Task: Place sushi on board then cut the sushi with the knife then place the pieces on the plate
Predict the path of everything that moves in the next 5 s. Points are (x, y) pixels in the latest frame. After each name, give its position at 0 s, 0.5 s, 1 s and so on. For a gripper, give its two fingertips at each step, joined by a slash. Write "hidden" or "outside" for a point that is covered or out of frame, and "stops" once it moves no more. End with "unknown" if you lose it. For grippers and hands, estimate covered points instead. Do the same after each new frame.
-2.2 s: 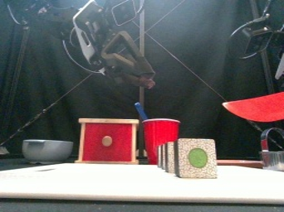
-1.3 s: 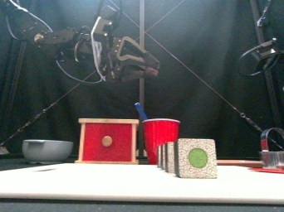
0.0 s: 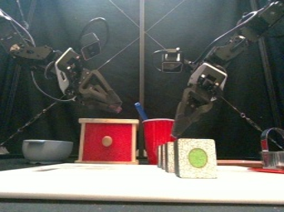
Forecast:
sushi piece with red centre: (170, 157) (170, 157) hidden (198, 128) (201, 143) hidden hidden hidden hidden hidden hidden
sushi piece with dark green edge: (174, 157) (174, 157) (174, 157) (174, 157) (174, 157) (174, 157) (174, 157) (174, 157) (171, 159) (166, 162) (163, 162)
robot's left gripper: (114, 103)/(113, 94) (114, 104)/(112, 95) (114, 105)/(112, 95) (113, 105)/(112, 96) (113, 105)/(112, 96) (113, 105)/(112, 96) (113, 105)/(112, 96) (111, 109)/(109, 100) (111, 109)/(109, 101) (110, 111)/(109, 102) (109, 114)/(107, 106)
robot's right gripper: (179, 120)/(175, 126) (171, 135)/(169, 139) (171, 139)/(170, 141) (198, 114)/(198, 119) (198, 138)/(201, 140) (195, 144)/(201, 147) (192, 119)/(191, 125) (191, 123)/(183, 128) (184, 132)/(176, 136) (175, 128)/(169, 133) (172, 142)/(167, 144)

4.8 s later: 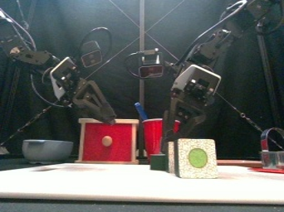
sushi piece with dark green edge: (163, 162) (163, 161) (165, 161) (167, 161) (168, 161) (180, 154) (207, 134) (216, 149) (219, 158) stops
robot's right gripper: (172, 139)/(167, 142) (170, 140)/(167, 142) (168, 129)/(167, 136) (169, 133)/(168, 140) (173, 148)/(170, 152) (181, 139)/(178, 143) (209, 130)/(209, 132) (212, 143)/(215, 144) (209, 135)/(208, 136) (196, 99)/(185, 110) (189, 116)/(176, 126)

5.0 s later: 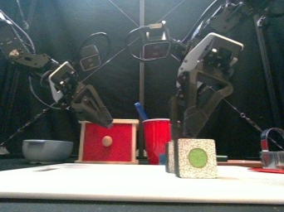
sushi piece with red centre: (182, 157) (182, 157) (208, 132) (218, 141) (220, 151) (220, 156) stops
sushi piece with green centre: (196, 158) (196, 158) (196, 158) (196, 158) (196, 158) (196, 158) (196, 158) (196, 158) (196, 158) (207, 156) (221, 153)
robot's right gripper: (189, 116)/(176, 126) (180, 134)/(172, 139) (204, 115)/(200, 120) (211, 129)/(213, 130) (213, 146)/(217, 146) (214, 138)/(218, 138) (217, 93)/(205, 103) (207, 75)/(191, 100) (202, 104)/(185, 125) (201, 127)/(189, 137) (214, 110)/(210, 116)

